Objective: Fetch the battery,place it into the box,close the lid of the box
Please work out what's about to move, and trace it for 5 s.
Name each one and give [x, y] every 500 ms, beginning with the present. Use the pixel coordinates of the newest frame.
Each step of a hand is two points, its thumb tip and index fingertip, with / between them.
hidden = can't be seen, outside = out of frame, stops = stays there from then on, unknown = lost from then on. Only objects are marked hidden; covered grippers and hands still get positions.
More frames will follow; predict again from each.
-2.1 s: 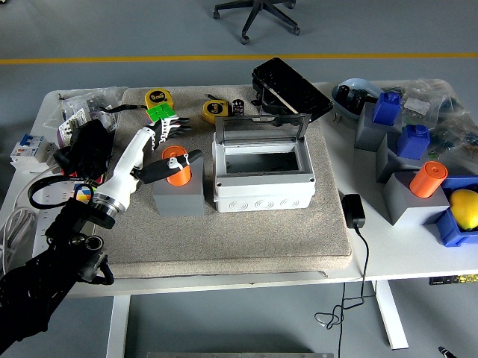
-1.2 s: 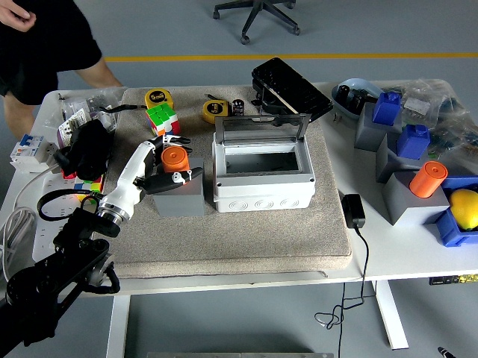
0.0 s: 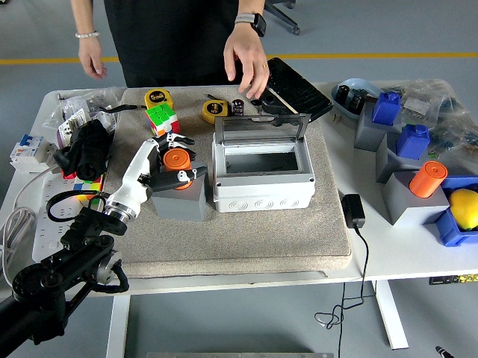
orange cylindrical battery: [178, 169] [178, 170] [178, 172] [183, 174] [213, 146] [262, 146] [279, 156] [261, 154] [253, 162] [249, 162] [247, 162]
black and white robot hand: [206, 169]/[193, 142] [211, 171]/[197, 148] [211, 164]/[193, 156] [217, 166]/[200, 158] [253, 150]/[235, 130] [303, 166]/[292, 135] [314, 180]/[310, 138] [296, 176]/[294, 131] [292, 180]/[294, 132] [314, 176]/[321, 135] [305, 163]/[308, 125]
human hand with bracelet on the left: [100, 72]/[104, 77] [144, 46]/[145, 49] [132, 58]/[132, 63] [135, 62]/[134, 66] [137, 64]/[137, 69] [136, 66]/[135, 71] stops
human hand with watch on the right: [231, 79]/[241, 92] [249, 107]/[261, 119] [247, 113]/[261, 129] [249, 118]/[261, 133] [246, 117]/[259, 132] stops

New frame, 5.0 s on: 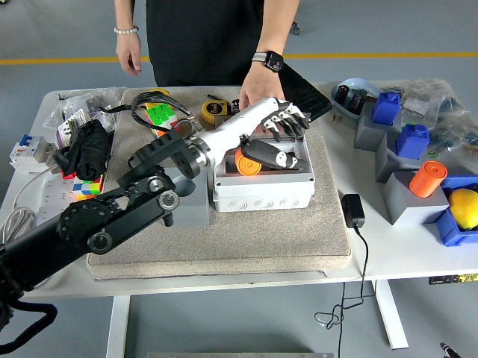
orange cylindrical battery: [247, 162] [248, 161] [253, 163] [272, 163] [277, 166] stops
tinted transparent box lid: [261, 128] [261, 128] [261, 128] [261, 128] [261, 128] [262, 129] [263, 131] [262, 128] [261, 128] [262, 130] [263, 142]
black and white robot hand: [305, 163]/[308, 125] [236, 166]/[233, 133] [256, 187]/[256, 155] [307, 184]/[308, 152] [318, 144]/[316, 110] [309, 131]/[305, 95] [304, 149]/[302, 115] [311, 174]/[305, 140] [313, 138]/[307, 102] [301, 144]/[295, 109] [299, 171]/[294, 136]

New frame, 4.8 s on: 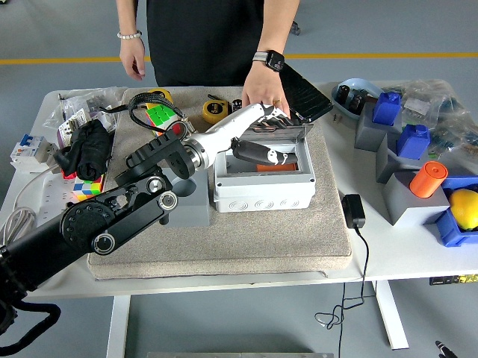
tinted transparent box lid: [264, 133] [263, 156] stops
black and white robot hand: [297, 159]/[291, 123] [303, 190]/[300, 154] [286, 170]/[282, 138] [202, 101]/[198, 84] [140, 88]/[134, 76] [127, 75]/[119, 65] [134, 77]/[126, 68] [134, 79]/[128, 72] [138, 83]/[133, 76] stops
human hand with bracelet on the left: [143, 74]/[140, 79] [142, 75]/[140, 81] [138, 65]/[138, 70] [128, 31]/[131, 35] [7, 18]/[3, 21] outside outside outside outside outside outside
human hand with watch on the right: [246, 113]/[259, 132] [247, 113]/[259, 133] [247, 110]/[258, 126] [244, 95]/[255, 106] [16, 32]/[26, 40] outside outside outside outside outside outside

